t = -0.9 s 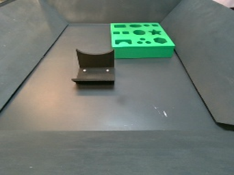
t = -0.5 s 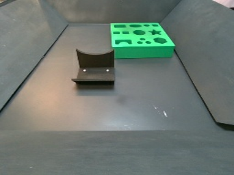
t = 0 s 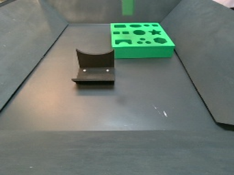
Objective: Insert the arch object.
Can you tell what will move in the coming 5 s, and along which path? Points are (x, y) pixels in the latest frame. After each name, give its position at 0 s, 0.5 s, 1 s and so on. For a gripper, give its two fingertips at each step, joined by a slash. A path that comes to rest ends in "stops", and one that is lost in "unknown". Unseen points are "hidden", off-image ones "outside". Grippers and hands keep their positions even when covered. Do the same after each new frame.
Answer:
green arch peg: (129, 1) (128, 11) (126, 16) (127, 21) (125, 27) (123, 32) (122, 37) (121, 39) stops
robot gripper: outside (131, 6)/(125, 5) (129, 12)/(124, 11) (128, 18)/(125, 15) (126, 24)/(124, 21) (124, 31)/(123, 28) (122, 39)/(122, 36) (121, 41)/(120, 36) (122, 40)/(120, 33) (125, 41)/(123, 34) (128, 44)/(126, 37)

